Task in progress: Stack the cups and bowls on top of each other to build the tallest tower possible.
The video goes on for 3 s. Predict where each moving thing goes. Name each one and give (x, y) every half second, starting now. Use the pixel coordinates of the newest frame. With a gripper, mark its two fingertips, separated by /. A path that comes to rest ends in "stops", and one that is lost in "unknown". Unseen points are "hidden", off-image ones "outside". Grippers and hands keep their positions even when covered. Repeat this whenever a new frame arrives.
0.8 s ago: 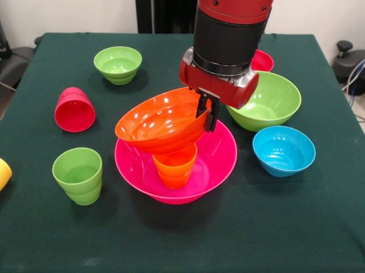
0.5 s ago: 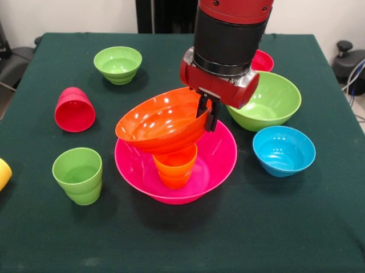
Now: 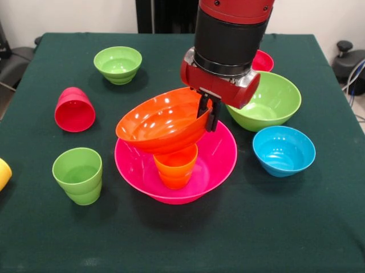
orange bowl: (164, 121) (165, 121) (176, 124) (182, 125) stops
robot gripper: (201, 121)/(210, 131) (202, 121)/(212, 132) (196, 126)/(219, 139) (191, 131)/(223, 145) (191, 132)/(222, 147) (196, 118)/(229, 133) (207, 86)/(243, 100)

